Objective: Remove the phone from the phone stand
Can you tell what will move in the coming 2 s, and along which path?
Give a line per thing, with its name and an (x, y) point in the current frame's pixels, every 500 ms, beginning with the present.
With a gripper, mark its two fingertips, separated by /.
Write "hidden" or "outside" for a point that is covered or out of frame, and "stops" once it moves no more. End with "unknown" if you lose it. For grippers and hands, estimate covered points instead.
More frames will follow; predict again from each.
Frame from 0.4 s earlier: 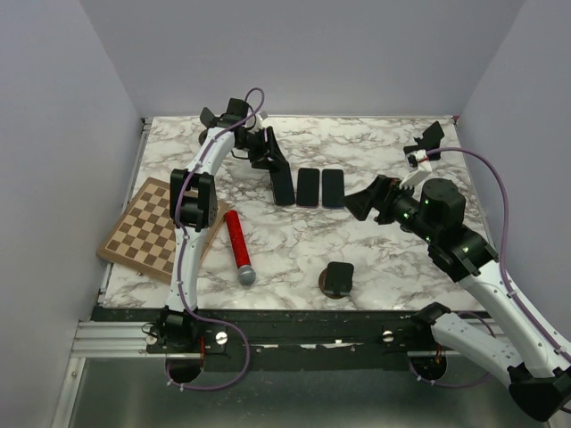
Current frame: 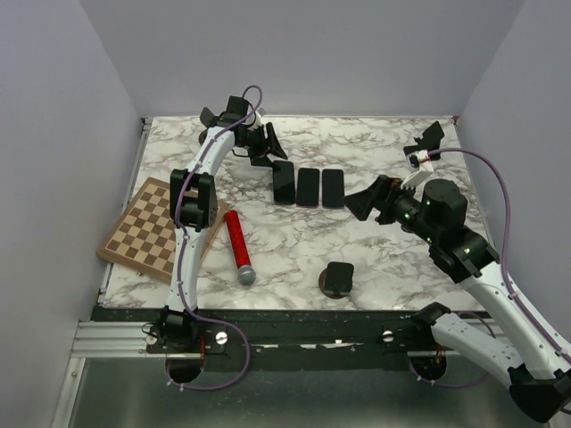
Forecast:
robot's left gripper: (274, 164)/(286, 157) (267, 160)/(280, 152) (243, 156)/(263, 153) (209, 204)/(233, 216) (186, 221)/(214, 234)
robot's right gripper: (343, 198)/(366, 198) (343, 196)/(366, 196) (361, 181)/(388, 184) (385, 178)/(415, 185) (403, 184)/(431, 193)

